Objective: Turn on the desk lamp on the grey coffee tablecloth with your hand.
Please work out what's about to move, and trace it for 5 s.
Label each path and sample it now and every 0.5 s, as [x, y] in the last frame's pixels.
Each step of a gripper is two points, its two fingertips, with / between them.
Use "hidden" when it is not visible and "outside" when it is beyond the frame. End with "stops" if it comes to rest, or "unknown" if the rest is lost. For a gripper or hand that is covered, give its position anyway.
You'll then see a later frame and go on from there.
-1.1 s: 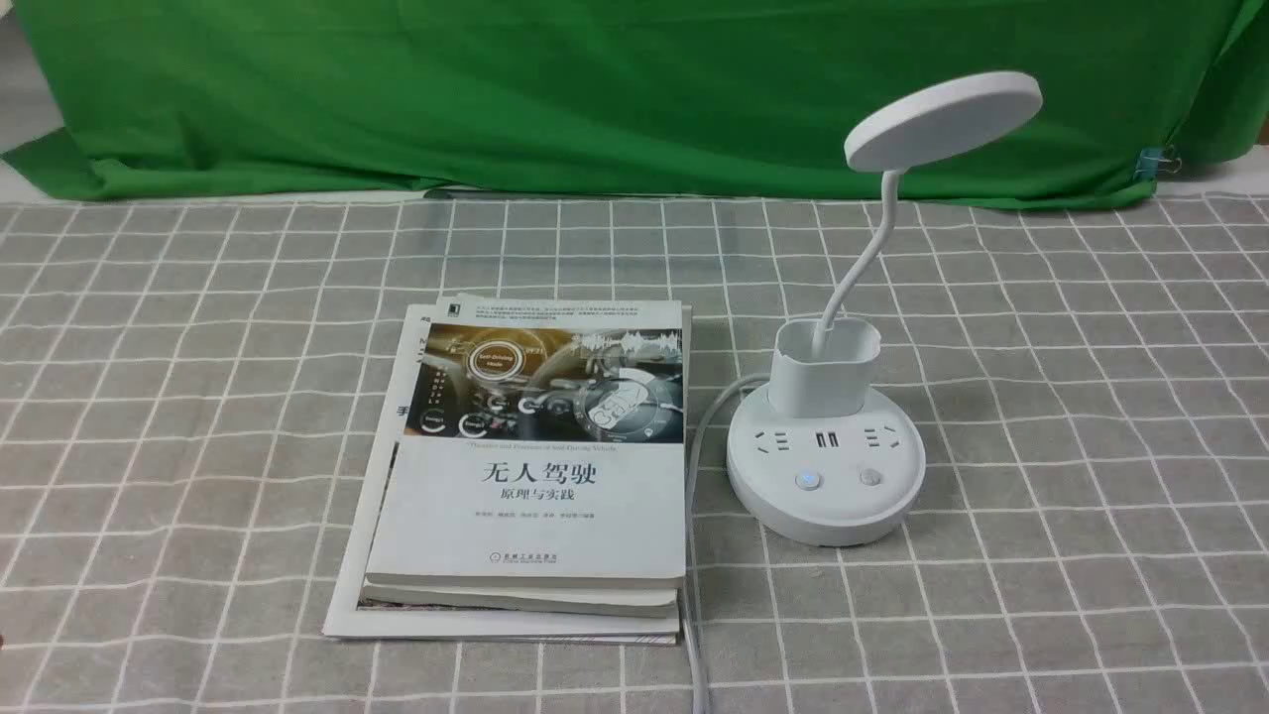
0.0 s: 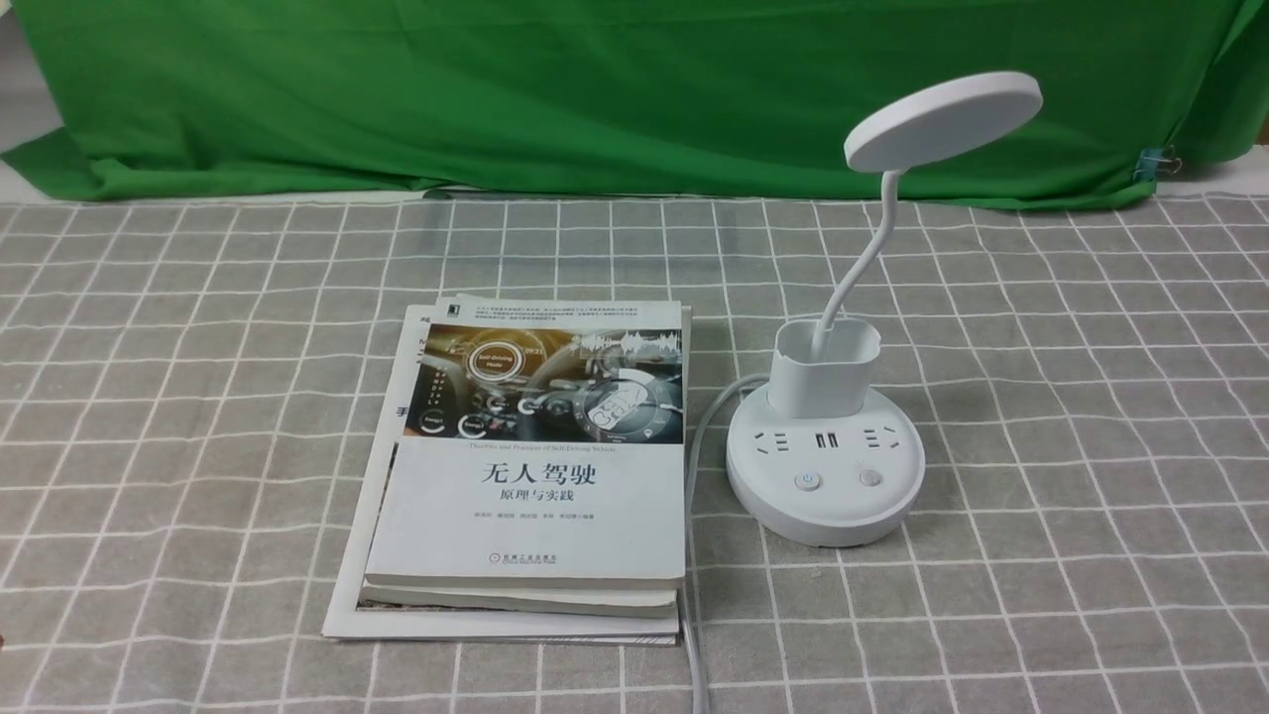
robot's right gripper: outside outside [1251, 557]/[1261, 556] [958, 496]/[962, 494] [876, 459]/[880, 458] [872, 458]/[876, 457] [867, 474]/[871, 472] [898, 436]/[903, 434] [1059, 530]/[1065, 528] outside outside

